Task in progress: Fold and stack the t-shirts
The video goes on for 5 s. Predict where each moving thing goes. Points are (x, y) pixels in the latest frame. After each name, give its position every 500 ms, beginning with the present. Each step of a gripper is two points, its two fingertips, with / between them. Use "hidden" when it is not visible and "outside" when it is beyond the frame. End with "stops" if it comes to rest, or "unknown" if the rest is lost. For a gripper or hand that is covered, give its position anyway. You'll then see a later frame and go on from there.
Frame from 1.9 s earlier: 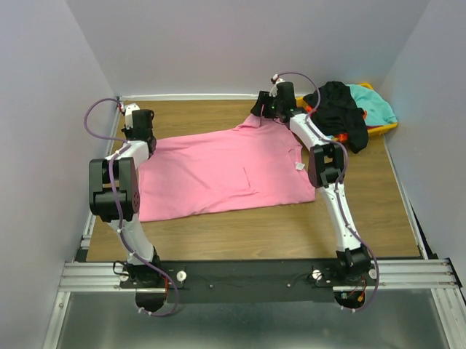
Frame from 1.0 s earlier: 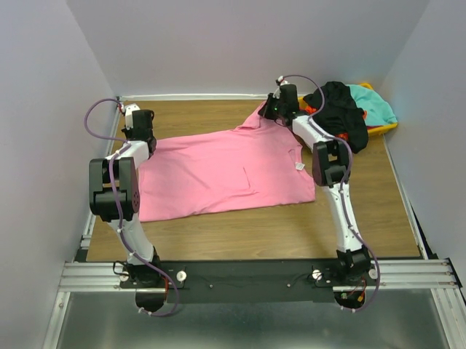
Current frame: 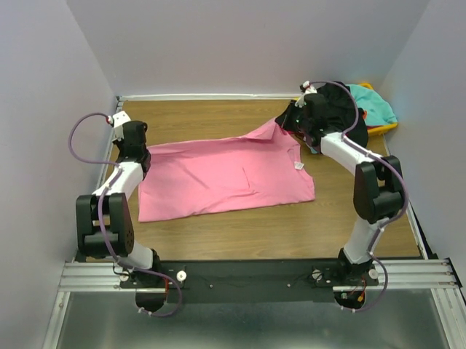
robot's left gripper: (129, 149)/(129, 149) (131, 155)/(131, 155) (128, 171)/(135, 166) (123, 165)/(143, 149) (137, 156)/(158, 144) stops
robot's right gripper: (276, 120)/(276, 120) (286, 139)/(286, 139) (288, 154)/(288, 154) (285, 170)/(299, 172) (264, 188)/(271, 187) (264, 184)/(270, 183) (266, 180)/(266, 180) (262, 179)/(270, 178) (292, 164)/(301, 165) (298, 174)/(304, 175) (297, 177)/(301, 178)

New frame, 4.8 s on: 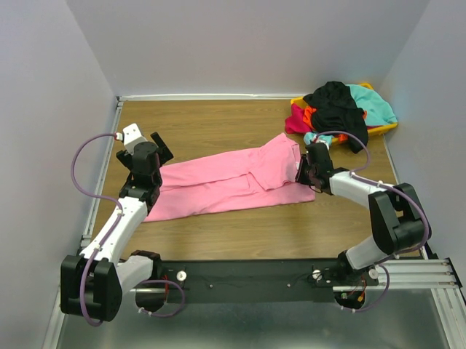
robot's right gripper: (297, 177)/(302, 178) (298, 179)/(298, 179) (301, 176)/(301, 176) (309, 179)/(309, 179) (305, 182)/(314, 184) (263, 188)/(267, 187) (258, 190)/(262, 189) (264, 188)/(268, 187) (266, 188)/(268, 187) (267, 187)/(267, 187) (256, 188)/(267, 185)

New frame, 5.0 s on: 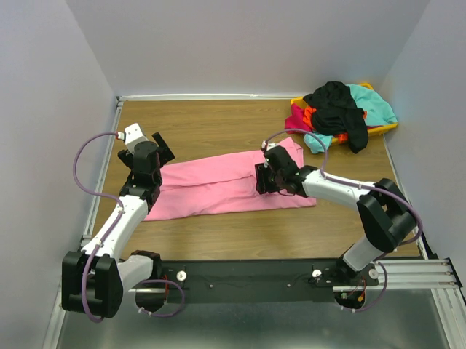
robot's left gripper: (141, 157)/(162, 146) (138, 165)/(159, 154) (124, 179)/(139, 166) (132, 178)/(145, 168) (133, 174)/(146, 165) (136, 171)/(144, 166) (141, 168)/(141, 168) (136, 168)/(136, 168) (121, 173)/(132, 165) (148, 150)/(165, 142) (184, 164)/(199, 159)
robot's right gripper: (256, 188)/(267, 185) (239, 155)/(252, 152) (268, 148)/(280, 149) (286, 148)/(298, 151) (288, 136)/(298, 138) (286, 140)/(290, 142) (288, 141)/(288, 141) (295, 141)/(295, 141) (291, 137)/(300, 139) (275, 141)/(290, 142) (270, 157)/(284, 159)

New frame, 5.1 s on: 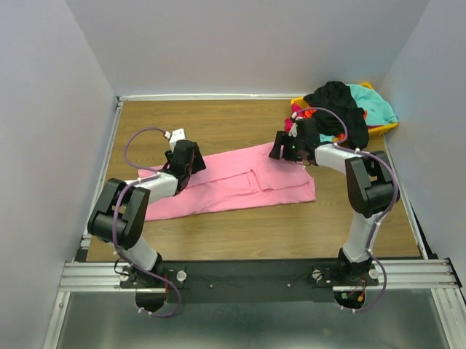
pink t-shirt: (232, 180) (224, 174) (221, 164) (221, 164) (222, 165) (227, 171) (232, 172) (236, 172) (240, 172) (246, 173) (253, 175)
robot's left gripper: (185, 165)/(200, 160) (186, 166)/(201, 161) (190, 164)/(206, 160) (212, 178)/(228, 176) (218, 187)/(234, 185) (236, 186)/(252, 184) (254, 183)/(270, 182) (223, 189)/(242, 187) (217, 194)/(235, 192) (234, 200)/(251, 197) (249, 207)/(266, 205)
robot's right gripper: (270, 156)/(284, 157) (261, 139)/(274, 141) (250, 127)/(262, 128) (256, 129)/(269, 129) (258, 150)/(272, 151) (254, 135)/(268, 136) (255, 123)/(267, 123) (255, 126)/(266, 126) (262, 149)/(274, 151) (261, 138)/(273, 140) (258, 133)/(269, 135)

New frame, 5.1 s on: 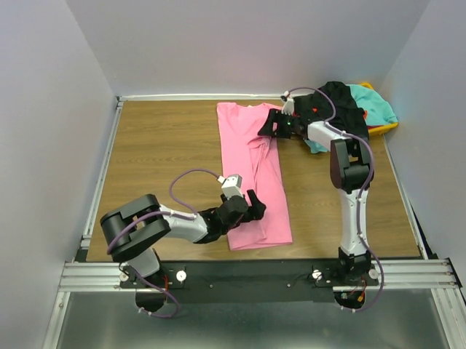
pink t-shirt: (254, 176) (254, 176) (254, 176) (254, 176) (254, 176) (253, 177) (253, 177) (253, 175) (253, 173) (253, 168) (253, 161)
robot's left gripper: (248, 208)/(265, 206) (232, 201)/(251, 200) (224, 210)/(244, 211) (220, 222)/(238, 223) (227, 233)/(243, 233) (235, 249)/(248, 250) (239, 251)/(248, 252) (243, 253)/(243, 253) (233, 244)/(233, 244) (238, 234)/(238, 234) (237, 213)/(237, 213)
robot's right gripper: (259, 135)/(271, 137) (275, 129)/(291, 129) (274, 182)/(290, 182) (273, 230)/(289, 230) (276, 238)/(290, 239) (276, 245)/(289, 246) (282, 240)/(290, 241) (287, 238)/(287, 238) (287, 230)/(287, 230) (285, 212)/(285, 212) (278, 188)/(278, 188)

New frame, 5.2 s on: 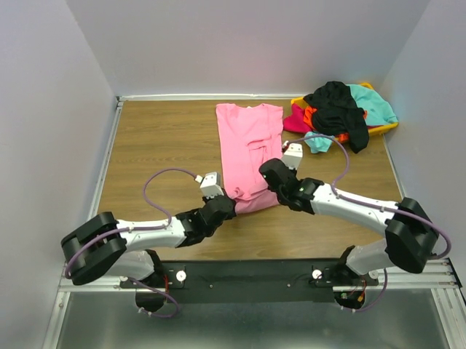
pink t-shirt: (253, 159) (254, 153) (255, 150) stops
robot's left gripper: (235, 201)/(235, 201) (248, 179)/(248, 179) (242, 162)/(242, 162) (234, 155)/(234, 155) (216, 154)/(236, 153) (219, 173)/(239, 173) (215, 178)/(235, 177) (216, 183)/(236, 183) (220, 185)/(236, 184) (228, 187)/(236, 187) (235, 188)/(235, 188)
robot's right gripper: (276, 176)/(276, 176) (282, 162)/(282, 162) (280, 147)/(280, 147) (276, 143)/(276, 143) (266, 138)/(285, 141) (276, 157)/(294, 160) (280, 172)/(294, 175) (284, 178)/(293, 181) (288, 180)/(288, 181) stops

